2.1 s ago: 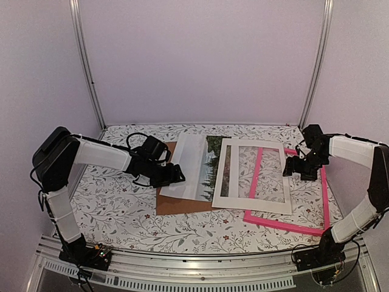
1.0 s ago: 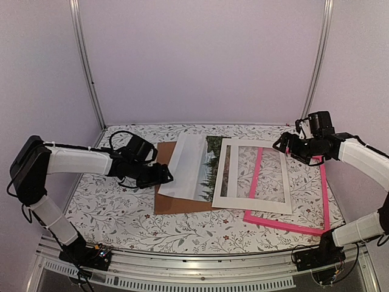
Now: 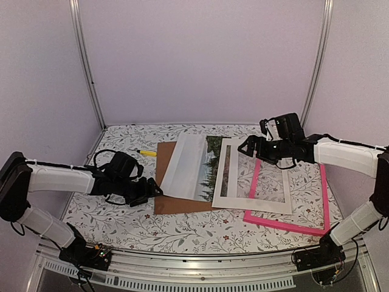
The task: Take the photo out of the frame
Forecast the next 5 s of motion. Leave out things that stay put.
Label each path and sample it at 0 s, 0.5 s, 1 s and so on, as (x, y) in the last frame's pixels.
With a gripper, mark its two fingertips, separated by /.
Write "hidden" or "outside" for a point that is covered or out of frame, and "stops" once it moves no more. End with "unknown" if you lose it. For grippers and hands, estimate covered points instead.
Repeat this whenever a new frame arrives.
landscape photo with white border: (204, 167) (204, 167) (204, 167) (204, 167) (204, 167) (204, 167) (204, 167) (198, 162) (186, 156) (181, 155) (178, 156)
robot's left gripper: (148, 200)/(162, 193) (152, 196)/(165, 187) (156, 196)/(168, 187) (160, 195)/(168, 188) (159, 194)/(164, 187) (161, 193)/(165, 186) (165, 191)/(166, 189) (164, 177)/(164, 177) (157, 164)/(157, 164) (154, 162)/(154, 162) (148, 159)/(148, 159)
robot's right gripper: (239, 149)/(256, 156) (225, 154)/(243, 160) stops

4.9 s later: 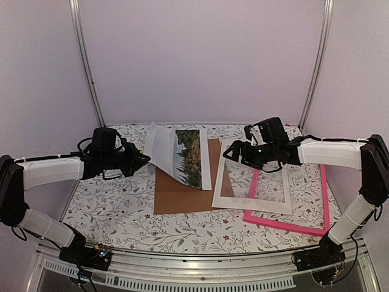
landscape photo with white border: (179, 156) (180, 159) (186, 163) (187, 164) (187, 164) (187, 164) (187, 164) (187, 165) (191, 164) (208, 164) (228, 167)
robot's left gripper: (149, 159)/(149, 159) (148, 165)/(148, 165) (149, 169)/(149, 169) (148, 169)/(148, 169) (148, 166)/(148, 166) (148, 165)/(148, 165) (148, 166)/(148, 166) (148, 173)/(148, 172) (150, 180)/(151, 178) (166, 172)/(167, 171) (174, 164)/(175, 163)
robot's right gripper: (224, 155)/(241, 162) (222, 157)/(239, 164) (217, 166)/(232, 174) (214, 175)/(228, 184) (212, 182)/(224, 194) (205, 185)/(217, 197) (204, 184)/(213, 194) (206, 185)/(208, 187) (213, 180)/(213, 180) (231, 176)/(231, 176) (254, 180)/(254, 180)

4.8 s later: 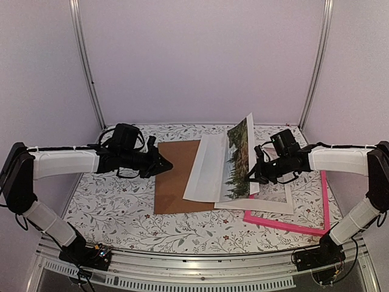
landscape photo with white border: (224, 165) (236, 168) (246, 171) (250, 172) stops
robot's left gripper: (172, 167)/(173, 167) (177, 161)/(178, 160) (178, 158)/(179, 157) (178, 158)/(179, 157) (178, 158)/(180, 157) (178, 157)/(179, 157) (168, 152)/(176, 148) (141, 139)/(162, 133) (119, 140)/(142, 135) (104, 150)/(126, 142) (95, 160)/(117, 152)
robot's right gripper: (246, 179)/(246, 179) (262, 183)/(262, 183) (272, 186)/(272, 186) (275, 187)/(276, 187) (273, 184)/(285, 187) (271, 178)/(292, 183) (270, 164)/(289, 170) (275, 139)/(294, 146) (285, 138)/(306, 143) (300, 148)/(321, 154) (303, 149)/(323, 155)

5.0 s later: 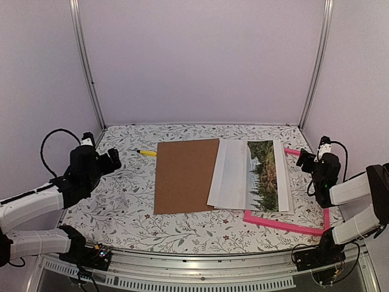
robot's left gripper: (96, 159)/(117, 152) (95, 158)/(115, 151) (98, 163)/(118, 157) (92, 158)/(112, 150) (78, 164)/(98, 157) (81, 156)/(102, 152) (82, 152)/(103, 149) (92, 151)/(112, 152) stops

